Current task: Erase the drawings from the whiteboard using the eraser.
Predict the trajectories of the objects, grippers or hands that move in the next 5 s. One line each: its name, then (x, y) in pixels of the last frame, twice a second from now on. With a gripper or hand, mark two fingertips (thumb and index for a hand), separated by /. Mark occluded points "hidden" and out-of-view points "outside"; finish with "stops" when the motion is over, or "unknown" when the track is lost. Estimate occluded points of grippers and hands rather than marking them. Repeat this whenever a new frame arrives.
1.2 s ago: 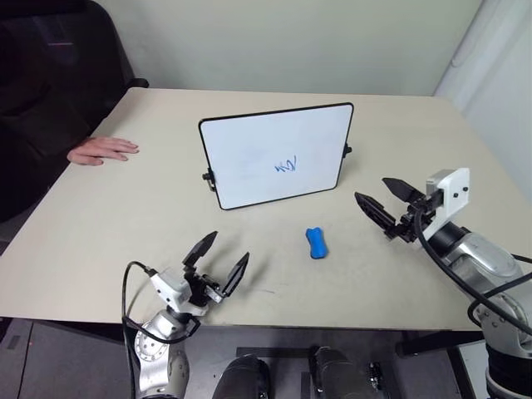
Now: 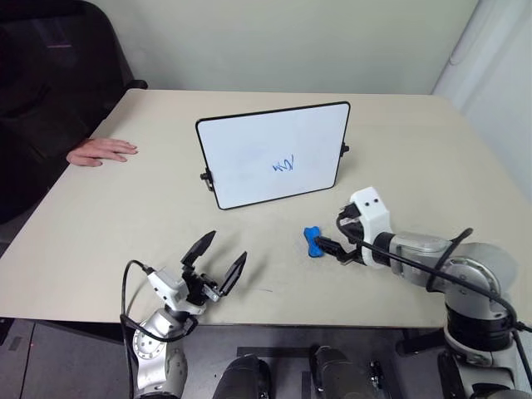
blue bone-shaped eraser: (316, 243) (316, 242) (316, 239) (315, 234) (308, 208) (298, 164) (294, 166) (291, 169) (290, 167) (298, 175) (291, 171)
right gripper: (315, 239)/(339, 218) (304, 249)/(322, 225) (305, 248)/(320, 229) (311, 244)/(321, 231) (308, 215)/(315, 205) (295, 170)/(303, 161) (291, 171)/(299, 161) (288, 174)/(295, 164) (287, 172)/(294, 163) (295, 180)/(302, 170) (288, 175)/(294, 165)
human hand: (102, 163)/(127, 160) (103, 163)/(128, 160) (103, 163)/(128, 160) (102, 164)/(127, 160) (97, 167)/(117, 163) (75, 188)/(85, 183) (40, 233)/(46, 225) stops

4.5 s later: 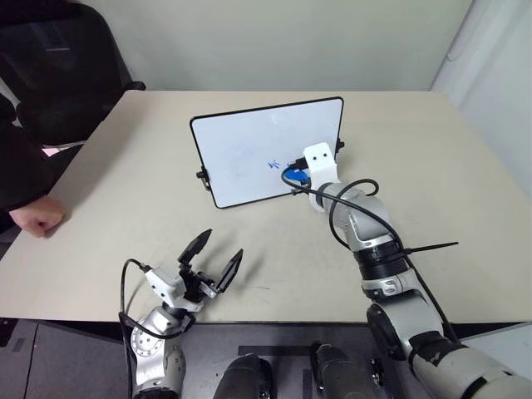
blue bone-shaped eraser: (298, 175) (291, 171) (284, 166) (283, 166) (263, 172) (270, 168) (277, 163) (249, 154) (244, 149) (249, 160) (294, 179)
right gripper: (295, 180)/(302, 170) (288, 175)/(294, 165) (281, 171)/(287, 161) (280, 171)/(286, 161) (261, 177)/(267, 167) (267, 173)/(273, 163) (274, 168)/(280, 158) (247, 159)/(253, 150) (242, 154)/(248, 145) (247, 165)/(253, 156) (292, 184)/(299, 174)
human hand: (43, 235)/(48, 227) (42, 236)/(47, 228) (41, 237)/(45, 229) (38, 240)/(42, 231) (36, 241)/(40, 233) (33, 243)/(37, 235) (30, 246)/(34, 238) (32, 243)/(36, 235) (34, 242)/(38, 234) (29, 240)/(33, 233) outside

